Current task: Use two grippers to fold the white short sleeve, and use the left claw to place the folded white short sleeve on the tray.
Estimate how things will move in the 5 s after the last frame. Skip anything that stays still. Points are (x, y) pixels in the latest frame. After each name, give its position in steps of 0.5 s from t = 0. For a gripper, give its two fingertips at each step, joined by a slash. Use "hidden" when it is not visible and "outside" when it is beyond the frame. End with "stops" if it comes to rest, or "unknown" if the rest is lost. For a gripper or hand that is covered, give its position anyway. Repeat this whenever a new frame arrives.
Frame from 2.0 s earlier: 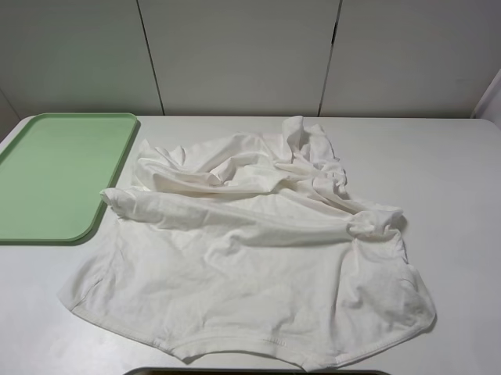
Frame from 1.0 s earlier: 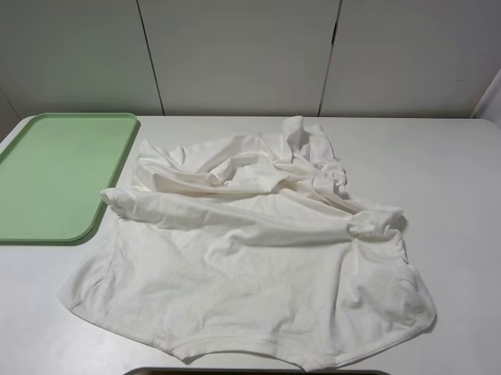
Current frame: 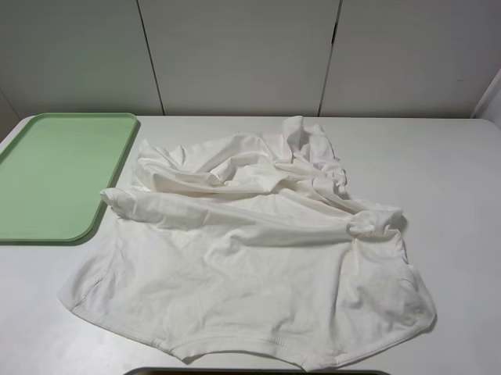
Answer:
left gripper: outside outside outside outside (116, 212)/(114, 202) (116, 212)/(114, 202) (116, 212)/(114, 202) (116, 212)/(114, 202) (116, 212)/(114, 202) (107, 213)/(105, 203) (108, 203)/(107, 194)
right gripper: outside outside (461, 205)/(460, 194) (421, 220)/(422, 210) (381, 235)/(385, 226) (362, 248)/(370, 232) (358, 258)/(371, 231) (353, 247)/(368, 221) (355, 257)/(368, 227) (364, 250)/(369, 232) (366, 247)/(369, 235)

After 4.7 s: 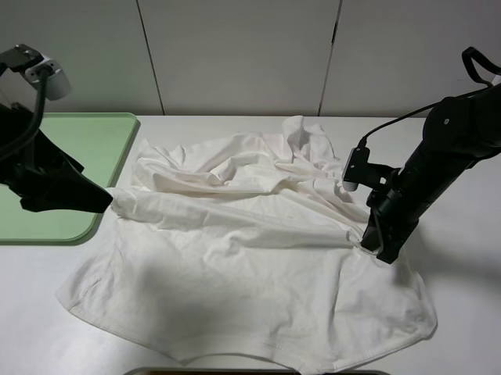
left gripper: (108, 205)/(106, 196) (109, 201)/(107, 193) (109, 197)/(107, 189) (110, 193)/(107, 186) (126, 212)/(121, 202) (129, 213)/(121, 198) (136, 217)/(124, 199) (138, 210)/(125, 198) (138, 215)/(126, 200) (138, 223)/(128, 203) (139, 222)/(130, 203)
right gripper: (366, 248)/(369, 235) (366, 247)/(369, 235) (366, 246)/(369, 235) (366, 245)/(369, 234) (368, 237)/(370, 232) (368, 237)/(370, 232) (369, 239)/(371, 234) (371, 241)/(374, 235) stops

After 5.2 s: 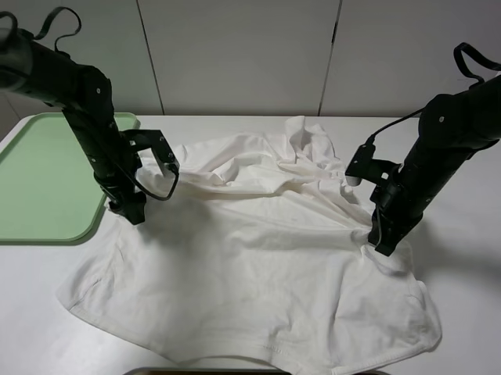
white short-sleeve shirt: (254, 255) (254, 255) (254, 255) (264, 245) (275, 156) (260, 90) (267, 146) (274, 164) (271, 166) (274, 196) (286, 216)
left gripper: (139, 223)/(130, 204) (138, 230)/(131, 211) (134, 223)/(131, 216) (135, 197)/(133, 192) (121, 127)/(121, 120) outside (81, 69)/(81, 61) (92, 80)/(91, 74) (96, 96)/(96, 90) (100, 133)/(101, 128) (124, 184)/(125, 179)
right gripper: (372, 242)/(374, 236) (372, 242)/(374, 236) (372, 242)/(374, 236) (384, 208)/(387, 202) (427, 143)/(430, 137) outside (431, 38)/(433, 32) (413, 66)/(415, 59) (405, 68)/(407, 62) (396, 124)/(396, 118) (401, 165)/(400, 159)

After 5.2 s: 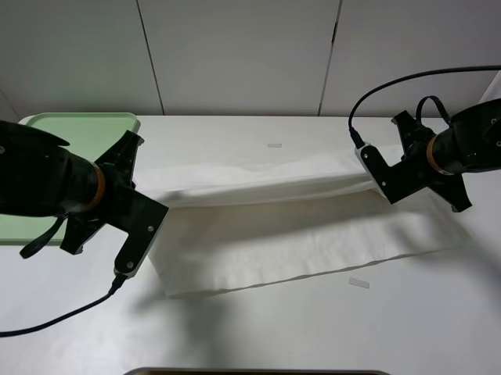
left gripper: (132, 200)/(133, 195) (126, 227)/(131, 215) (122, 263)/(145, 215) (109, 191)/(107, 129) outside outside outside outside outside outside outside
right gripper: (402, 178)/(401, 173) (419, 219)/(413, 206) (441, 246)/(409, 195) (440, 232)/(421, 158) (463, 205)/(445, 148) (470, 173)/(443, 126) outside outside outside outside outside

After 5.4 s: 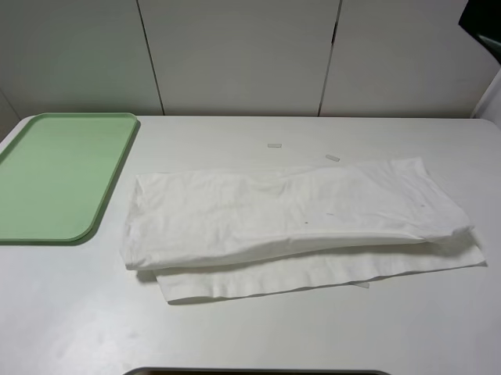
right gripper: (461, 23)/(468, 19) (426, 69)/(432, 63) (392, 114)/(396, 108) (357, 160)/(360, 152) (390, 154)/(421, 158) (420, 164)/(470, 176) (419, 190)/(468, 199) (417, 202)/(464, 209) (412, 206)/(433, 208) (411, 207)/(417, 206) (424, 200)/(429, 197)

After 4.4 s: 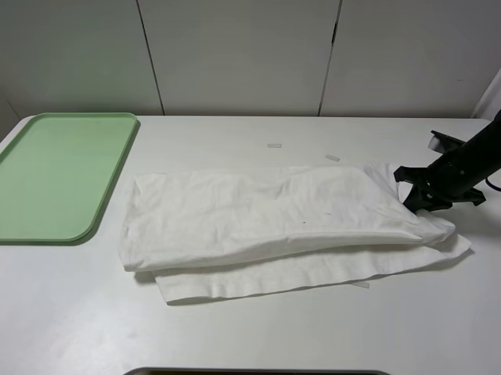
white short-sleeve shirt: (287, 227) (295, 227) (304, 222) (282, 223) (275, 223) (271, 223) (269, 223) (264, 226) (258, 227) (252, 228) (246, 229)
right gripper: (408, 208)/(414, 207) (424, 205)/(430, 202) (418, 179)/(423, 177) (363, 186)/(369, 184) (346, 189)/(351, 186) (338, 190)/(344, 187) (332, 192)/(337, 189) (322, 203)/(328, 201) (305, 210)/(311, 207) (285, 215)/(292, 212) (266, 220)/(272, 216)

